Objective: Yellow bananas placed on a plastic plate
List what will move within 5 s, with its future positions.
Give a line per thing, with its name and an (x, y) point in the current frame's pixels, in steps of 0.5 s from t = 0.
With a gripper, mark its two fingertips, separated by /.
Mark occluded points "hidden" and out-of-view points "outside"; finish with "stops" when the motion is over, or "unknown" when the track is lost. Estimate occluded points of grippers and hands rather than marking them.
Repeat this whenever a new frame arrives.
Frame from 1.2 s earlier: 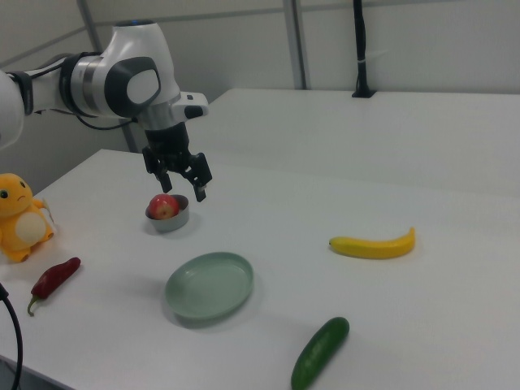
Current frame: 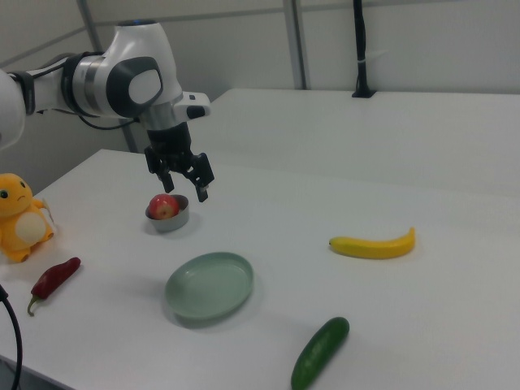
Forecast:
yellow banana: (375, 248) (375, 248) (375, 248) (375, 248) (375, 248) (375, 248) (374, 245) (371, 234) (368, 224) (338, 221) (271, 229)
gripper: (204, 200)/(173, 192) (207, 200)/(176, 192) (242, 205)/(219, 190) (313, 220)/(300, 197) (346, 244)/(341, 218) (363, 250)/(362, 223) (368, 252)/(366, 225) (370, 262)/(368, 243) (372, 248)/(371, 240) (345, 218)/(343, 210) (281, 219)/(276, 212)

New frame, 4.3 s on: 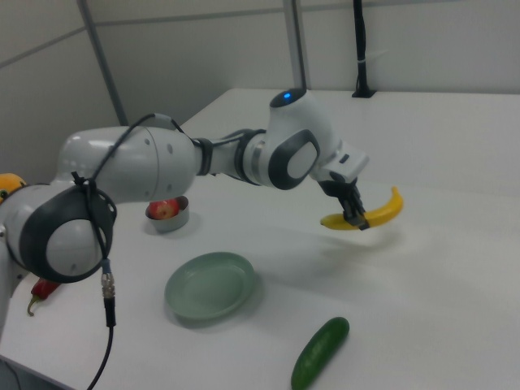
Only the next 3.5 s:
yellow banana: (366, 218) (300, 226) (233, 233) (211, 252) (216, 277) (216, 281) stops
gripper: (367, 228)/(366, 220) (311, 213)/(307, 206) (239, 229)/(234, 224) (209, 256)/(201, 252) (219, 260)/(193, 248) (222, 232)/(197, 220) (222, 205)/(196, 194) (209, 198)/(181, 189)

